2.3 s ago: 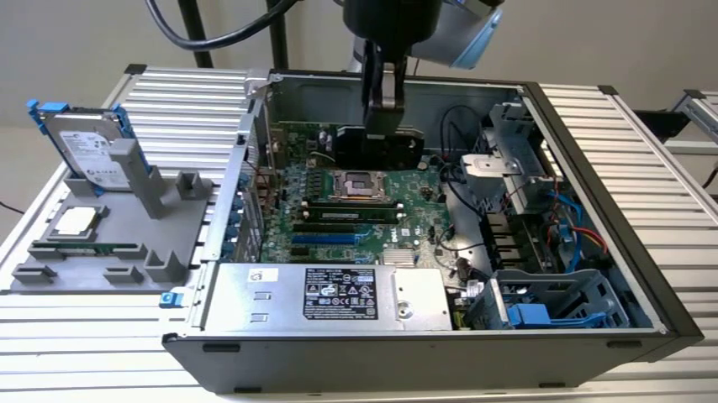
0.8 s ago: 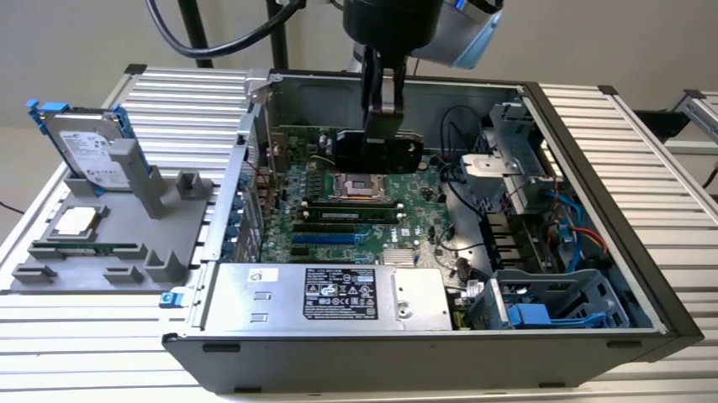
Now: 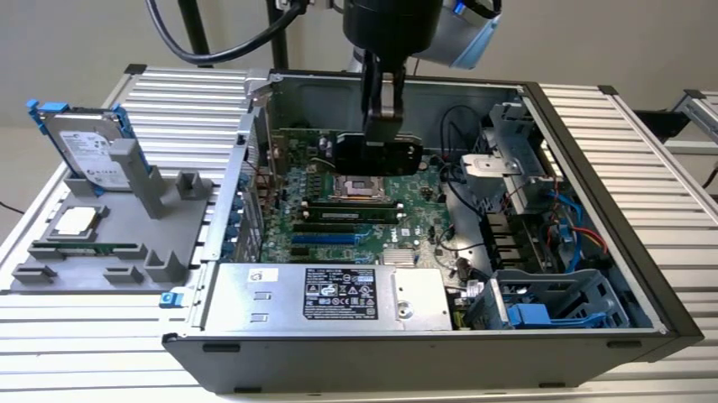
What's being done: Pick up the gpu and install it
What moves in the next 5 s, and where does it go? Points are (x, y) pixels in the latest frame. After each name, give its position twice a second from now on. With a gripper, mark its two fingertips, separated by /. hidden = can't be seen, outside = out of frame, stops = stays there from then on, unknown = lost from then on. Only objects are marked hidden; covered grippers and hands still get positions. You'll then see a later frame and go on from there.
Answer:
green graphics card with black cooler: (346, 152) (347, 154) (348, 155) (349, 157) (349, 158) (349, 160) (349, 162) (349, 164) stops
gripper: (369, 152)/(369, 152) (370, 153)/(370, 153) (372, 154)/(372, 154) (373, 156)/(373, 156) (373, 158)/(373, 158) (373, 160)/(373, 160) (373, 162)/(373, 162) stops

